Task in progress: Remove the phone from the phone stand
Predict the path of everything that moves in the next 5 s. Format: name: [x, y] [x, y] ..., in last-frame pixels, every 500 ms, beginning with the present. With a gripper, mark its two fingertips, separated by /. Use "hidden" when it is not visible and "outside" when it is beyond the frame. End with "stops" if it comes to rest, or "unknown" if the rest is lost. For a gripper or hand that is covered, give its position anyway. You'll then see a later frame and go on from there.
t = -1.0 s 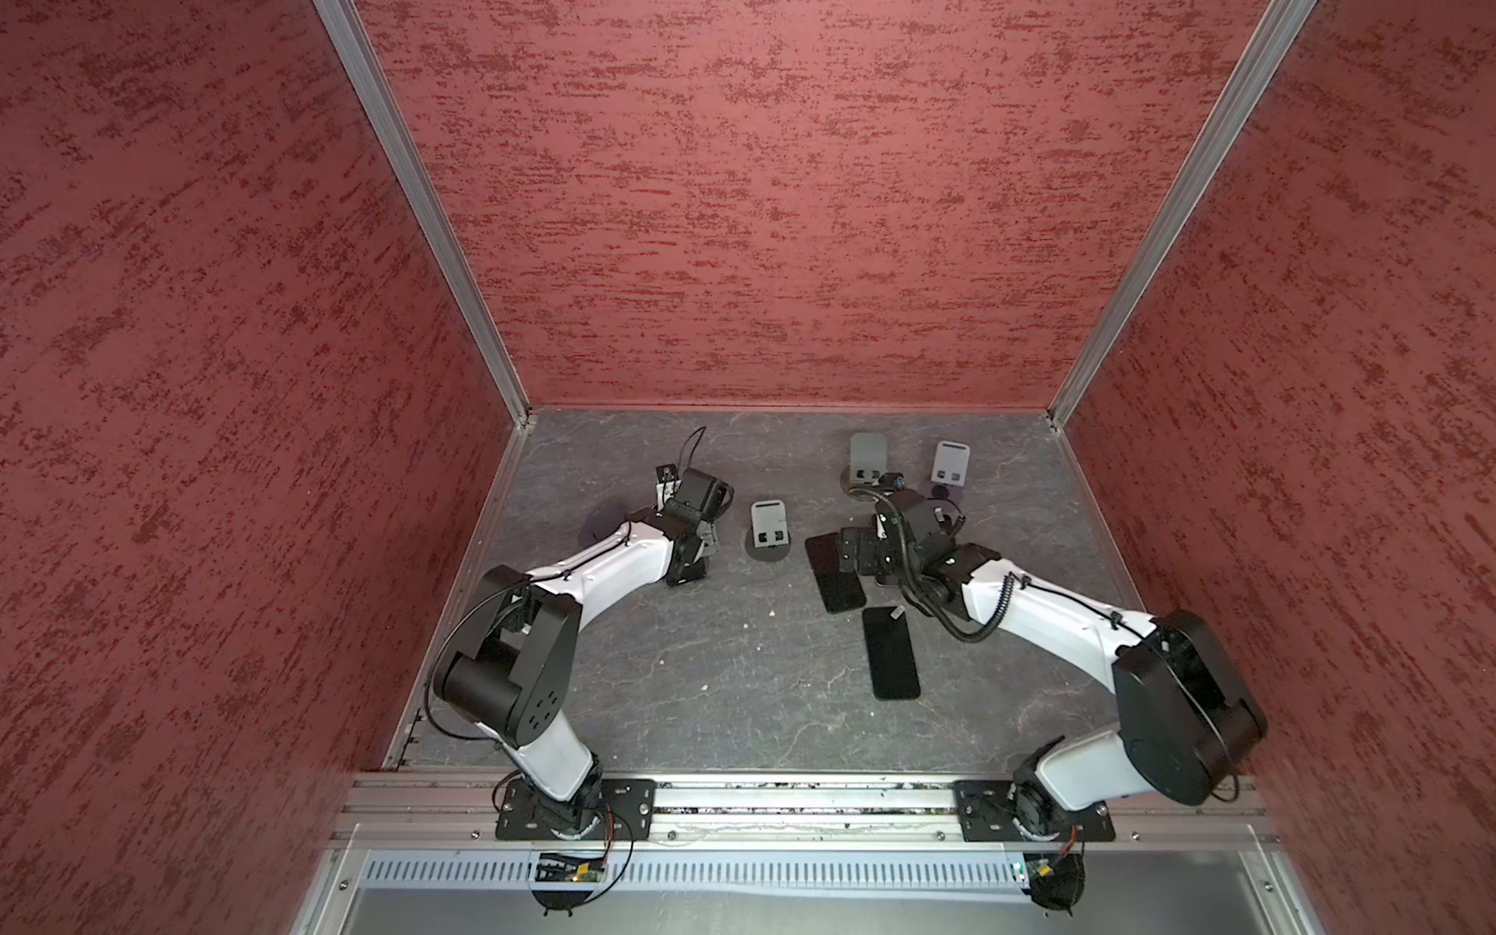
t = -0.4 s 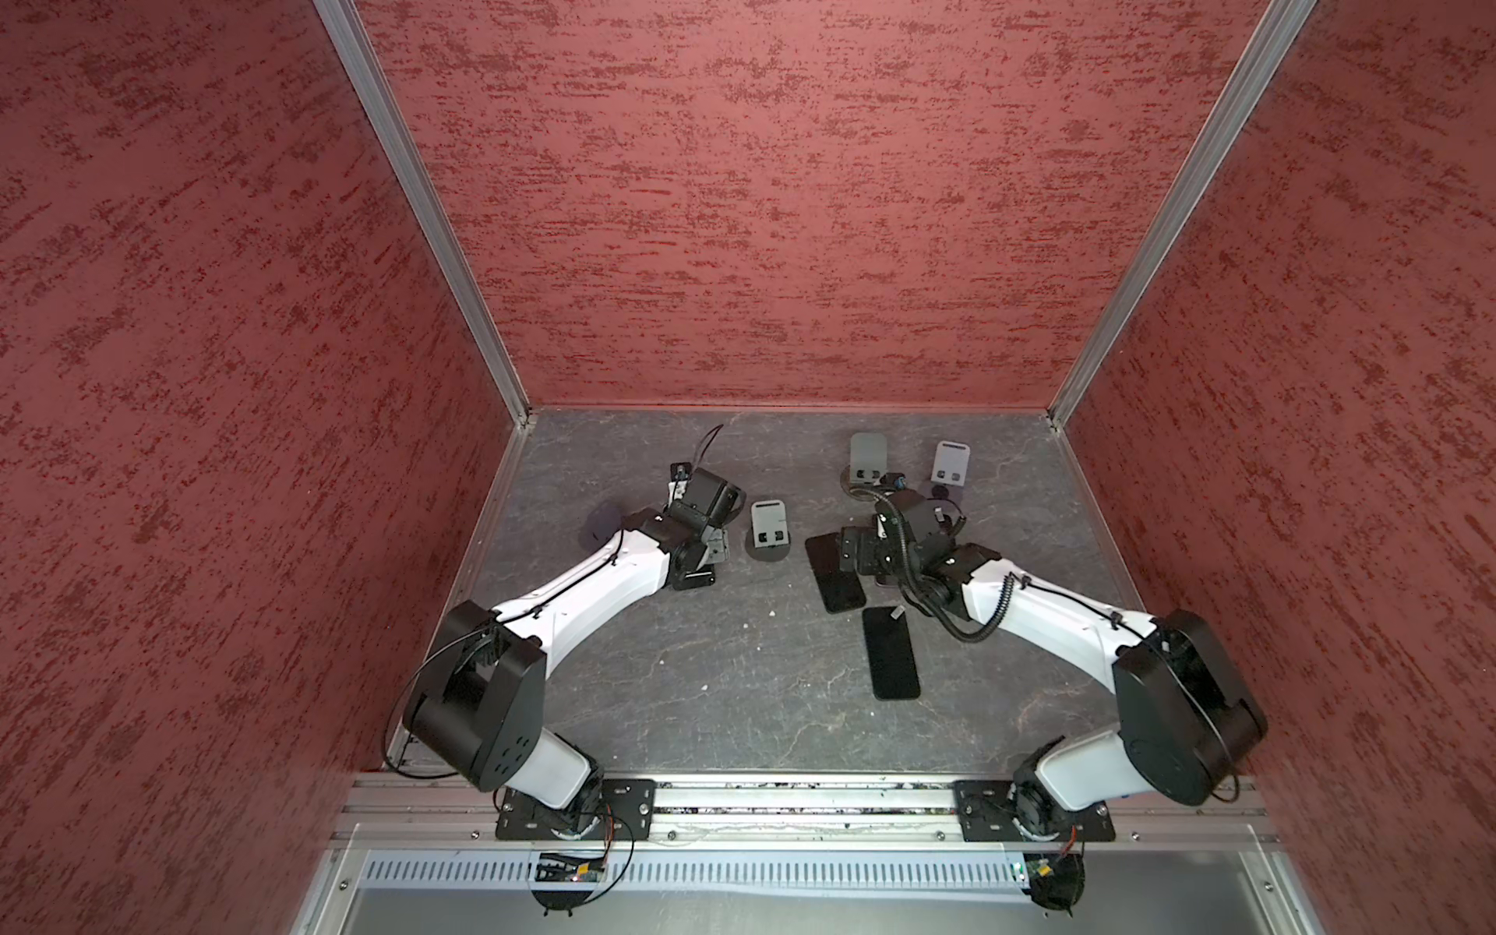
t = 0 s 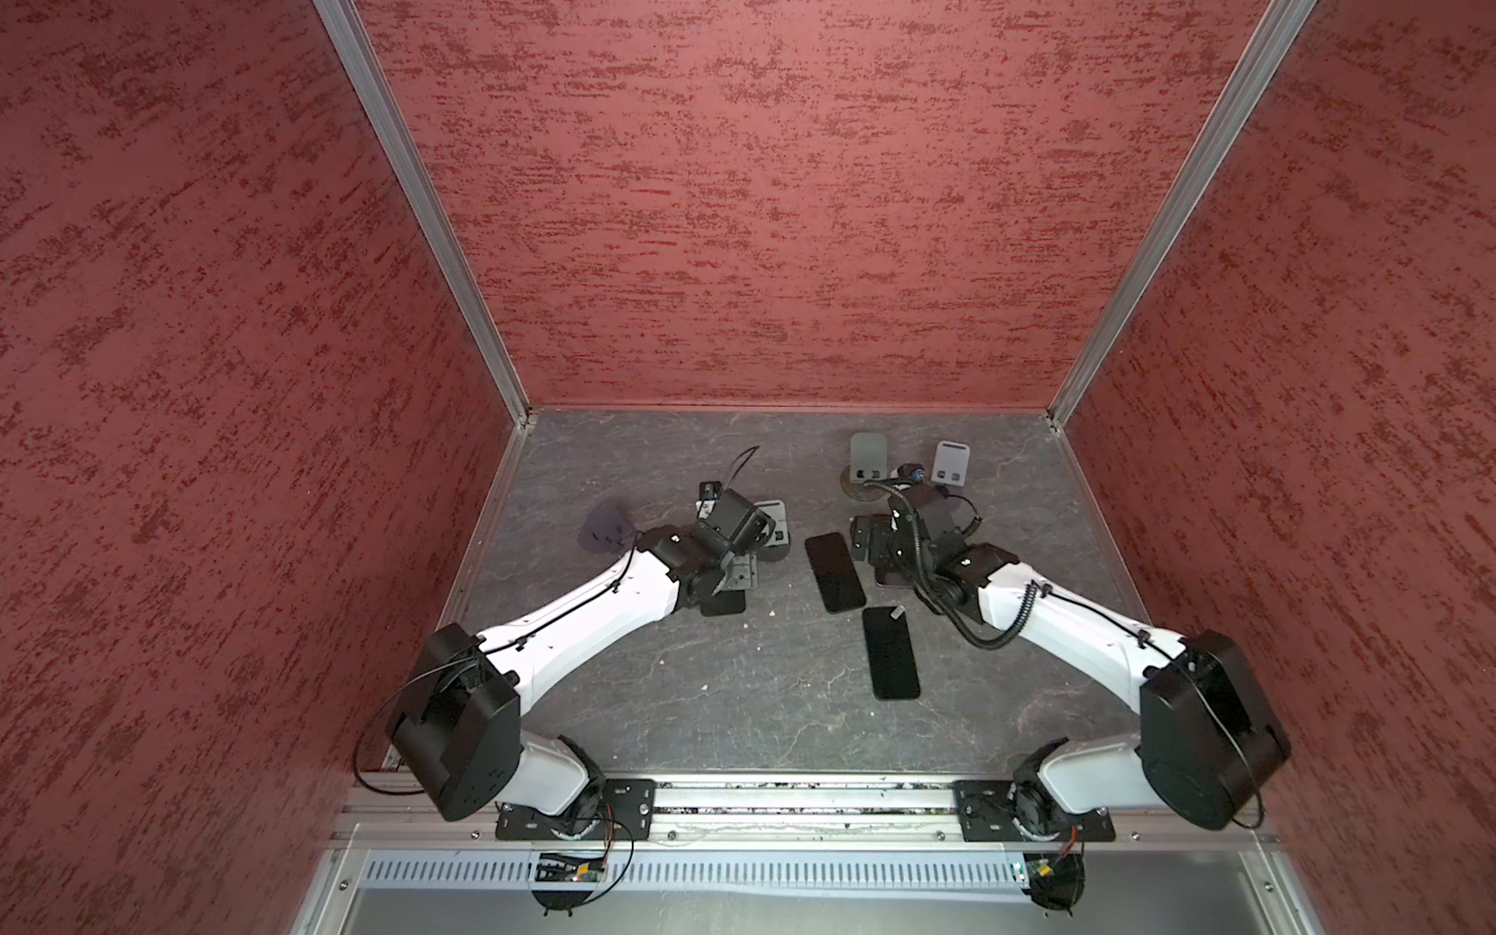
black phone: [725, 580] [762, 619] [791, 633] [796, 628] [792, 617] stops
robot's left gripper: [698, 562]/[743, 561] [739, 607]/[784, 607] [773, 623]/[817, 623] [774, 618]/[816, 614] [773, 613]/[813, 606] [772, 609]/[812, 601] [768, 601]/[810, 594] [766, 599]/[810, 591] [760, 601]/[814, 596] [776, 597]/[832, 606] [704, 560]/[765, 569]
robot's right gripper: [852, 527]/[906, 528] [862, 531]/[917, 532] [869, 537]/[924, 539] [875, 535]/[930, 538] [877, 534]/[931, 538] [879, 539]/[933, 542] [880, 537]/[934, 540] [883, 538]/[936, 542] [886, 539]/[940, 543] [893, 533]/[948, 539] [943, 519]/[1001, 532]

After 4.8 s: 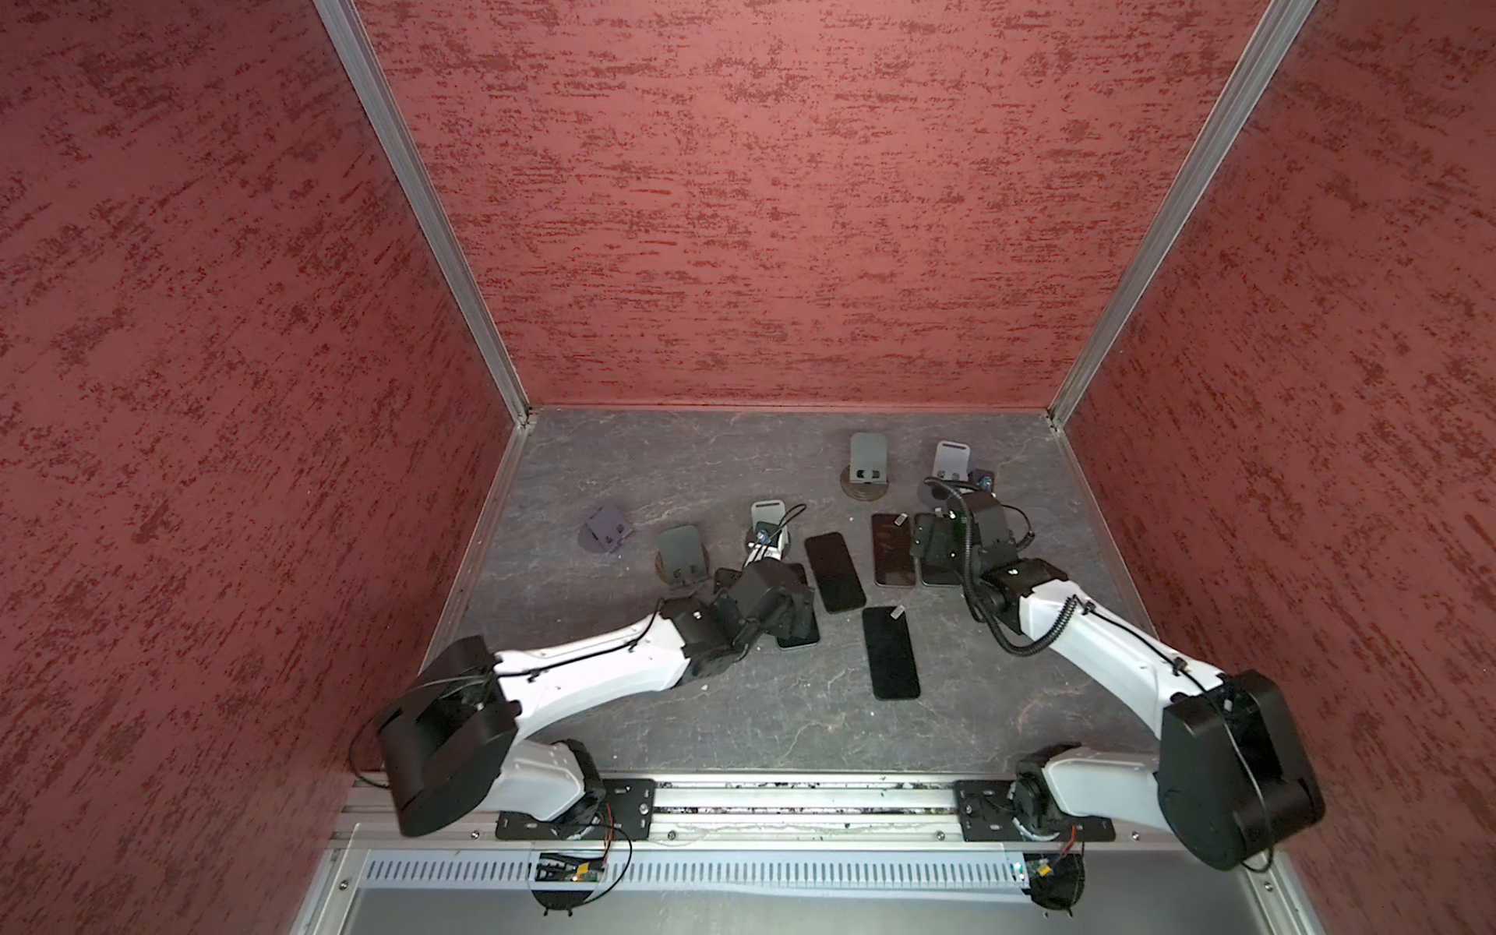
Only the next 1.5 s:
robot's left gripper: [749, 577]/[807, 591] [595, 556]/[660, 542] [521, 583]/[581, 556] [548, 547]/[608, 533]
robot's right gripper: [920, 524]/[977, 533] [969, 528]/[1029, 543] [993, 534]/[1053, 549] [976, 529]/[1033, 538]

